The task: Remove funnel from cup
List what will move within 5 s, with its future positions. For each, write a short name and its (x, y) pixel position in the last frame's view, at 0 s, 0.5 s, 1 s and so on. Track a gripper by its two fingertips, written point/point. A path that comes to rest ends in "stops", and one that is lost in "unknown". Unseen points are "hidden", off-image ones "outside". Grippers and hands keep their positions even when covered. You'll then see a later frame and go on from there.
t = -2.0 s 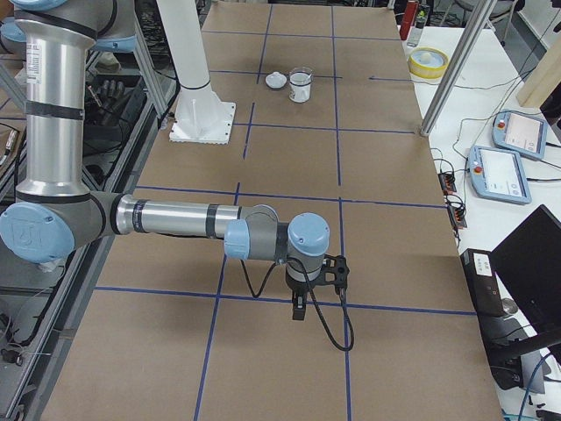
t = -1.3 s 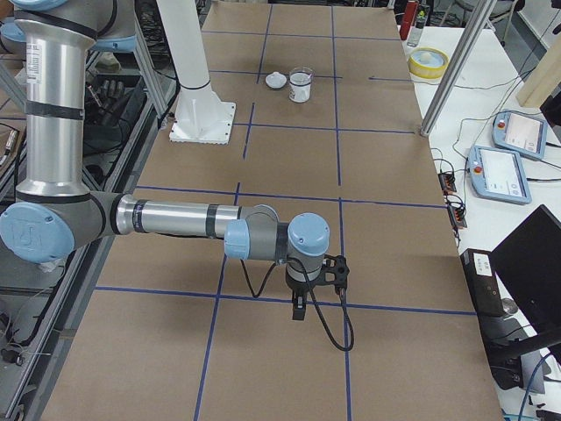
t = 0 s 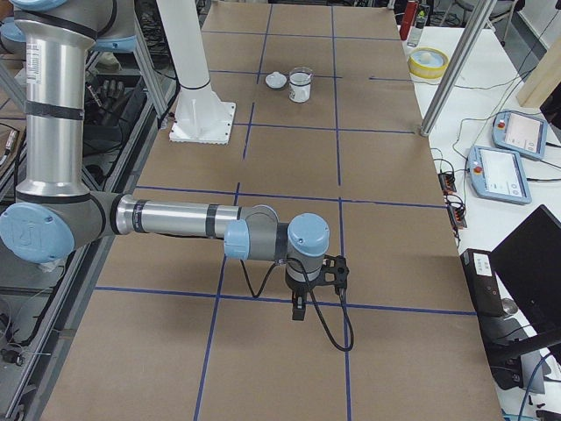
clear funnel: (301, 77) (301, 77) (301, 77) (301, 77) (301, 77) (300, 77) (303, 74) (315, 63) (331, 60) (358, 73) (360, 76)
robot's left gripper: outside (333, 20)/(334, 27) (319, 52)/(322, 59) (303, 74)/(306, 83) (299, 82)/(301, 91) (300, 86)/(300, 90) (300, 80)/(301, 80) (312, 58)/(312, 58) (345, 64)/(346, 64) (365, 74)/(365, 74) (364, 77)/(365, 77)

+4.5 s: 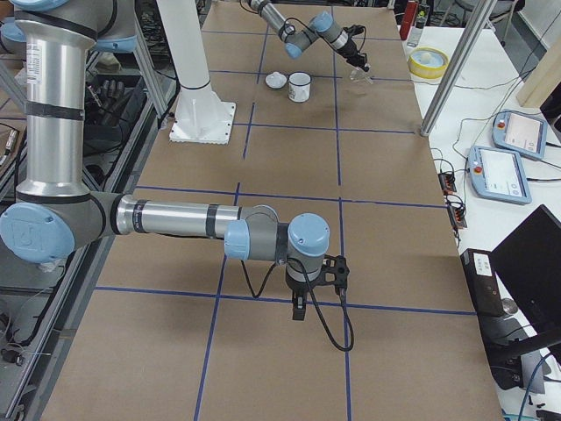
robot's left gripper: (365, 74)/(365, 74) (364, 77)/(365, 77) (359, 76)/(368, 75) (344, 64)/(352, 65) (309, 45)/(312, 49) (285, 53)/(285, 58) (276, 66)/(277, 74) (276, 72)/(277, 81) stops

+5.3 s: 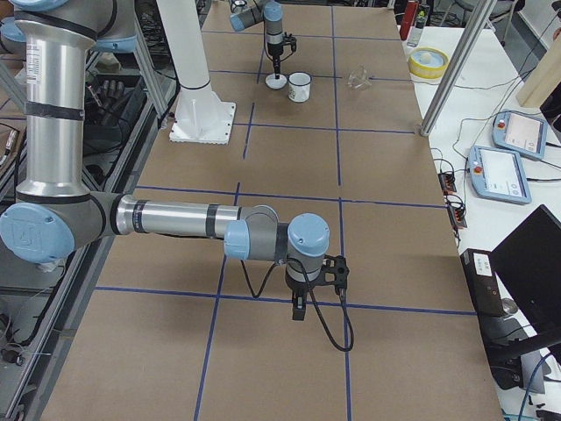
white lid with knob: (275, 80) (275, 80) (275, 68) (279, 59) (287, 61) (295, 69) (298, 72) stops
robot's left gripper: (276, 78)/(276, 82) (276, 77)/(276, 80) (275, 63)/(276, 66) (281, 53)/(281, 56) (289, 61)/(289, 64) (297, 66)/(298, 70) (302, 68)/(303, 72) stops

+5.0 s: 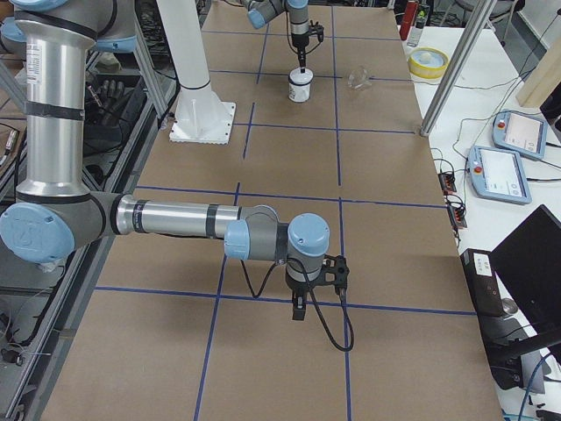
robot's left gripper: (301, 72)/(301, 76) (301, 72)/(301, 76) (301, 72)/(301, 76) (300, 71)/(301, 77) (302, 62)/(302, 72) (318, 32)/(315, 40) outside/(314, 6) outside/(296, 3) outside stops

